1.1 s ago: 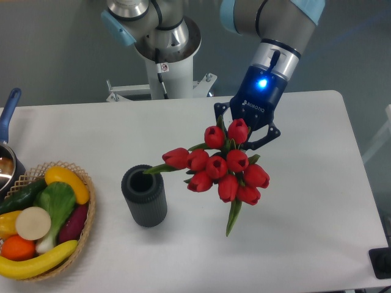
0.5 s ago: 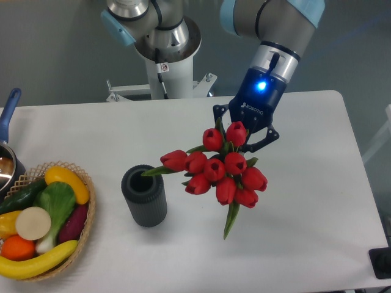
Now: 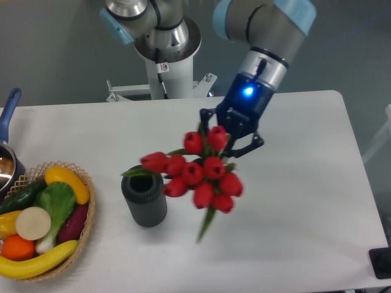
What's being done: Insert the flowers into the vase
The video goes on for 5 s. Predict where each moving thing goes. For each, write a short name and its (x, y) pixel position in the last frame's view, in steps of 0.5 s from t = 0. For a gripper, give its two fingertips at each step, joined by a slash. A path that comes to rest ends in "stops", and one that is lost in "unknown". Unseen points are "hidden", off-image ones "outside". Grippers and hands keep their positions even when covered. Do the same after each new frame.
bouquet of red tulips: (197, 173) (138, 146) (99, 135) (89, 141) (97, 153) (108, 169) (118, 173) (120, 177) (124, 182) (132, 182) (134, 182)
gripper: (220, 170)/(214, 167) (164, 164)/(158, 159) (122, 159)/(118, 153) (115, 163)/(111, 157) (121, 171)/(117, 165) (128, 183)/(123, 176) (138, 184)/(133, 177) (137, 186)/(131, 178) (143, 194)/(129, 175) (154, 197)/(131, 166) (200, 181)/(171, 157)

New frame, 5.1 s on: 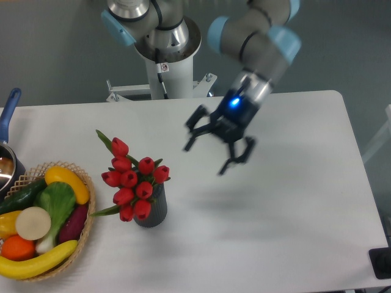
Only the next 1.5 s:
gripper: (219, 175)/(188, 153) (300, 135)/(259, 125) (325, 115)/(284, 108) (334, 88)/(305, 71)

